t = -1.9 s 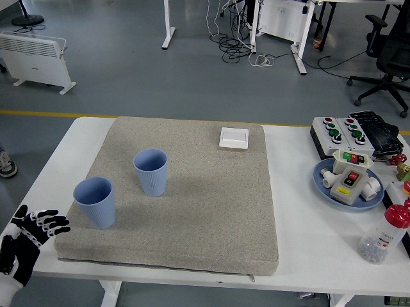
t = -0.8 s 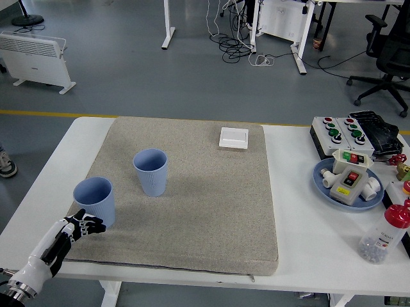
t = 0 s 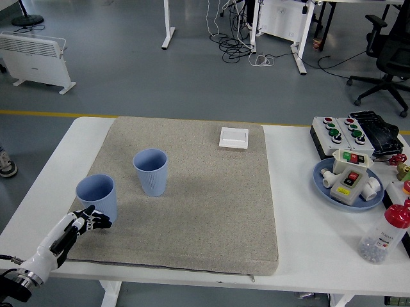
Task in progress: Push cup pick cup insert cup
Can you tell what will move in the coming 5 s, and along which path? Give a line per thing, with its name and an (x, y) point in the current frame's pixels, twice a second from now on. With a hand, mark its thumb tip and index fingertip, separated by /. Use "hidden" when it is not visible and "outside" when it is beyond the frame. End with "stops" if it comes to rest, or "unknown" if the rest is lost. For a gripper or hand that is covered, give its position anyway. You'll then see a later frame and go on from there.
blue ribbed cup: (97, 199) (99, 191) (103, 184) (106, 175) (108, 168) (109, 163) (109, 158) (110, 156) stops
black and white robot hand: (92, 207)/(108, 217) (94, 198)/(109, 209) (102, 191)/(115, 202) (110, 181)/(121, 193) (115, 174)/(124, 187) (115, 166)/(124, 179) (114, 159)/(123, 171) (113, 154)/(122, 166) (111, 149)/(121, 161) (123, 110)/(135, 124) (164, 154)/(163, 125)

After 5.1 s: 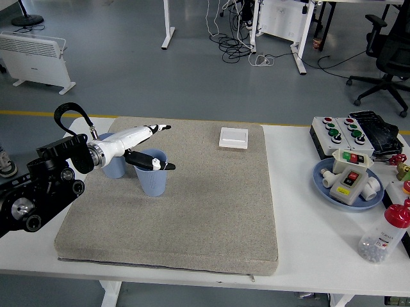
blue ribbed cup: (151, 171) (151, 171) (151, 172) (149, 171) (144, 149) (127, 115) (107, 114) (100, 118) (100, 123) (98, 125) (102, 135)
black and white robot hand: (174, 167)/(169, 127) (164, 182)/(168, 143) (159, 181)/(168, 153) (157, 179)/(167, 152) (152, 158)/(163, 129) (136, 123)/(145, 93) (116, 120)/(121, 92) (109, 124)/(114, 97) (109, 128)/(114, 102) (107, 131)/(112, 105) (110, 133)/(110, 103)

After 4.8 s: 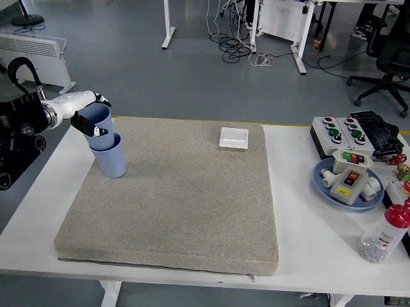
blue ribbed cup: (97, 126) (109, 150) stops
black and white robot hand: (106, 132)/(110, 106) (115, 135)/(111, 99) (119, 113)/(106, 73) (54, 104)/(64, 87) (0, 114)/(24, 110) (4, 160)/(33, 152) (18, 165)/(43, 159) (27, 168)/(49, 164) (28, 171)/(48, 168) (27, 172)/(46, 169) (24, 171)/(44, 168)

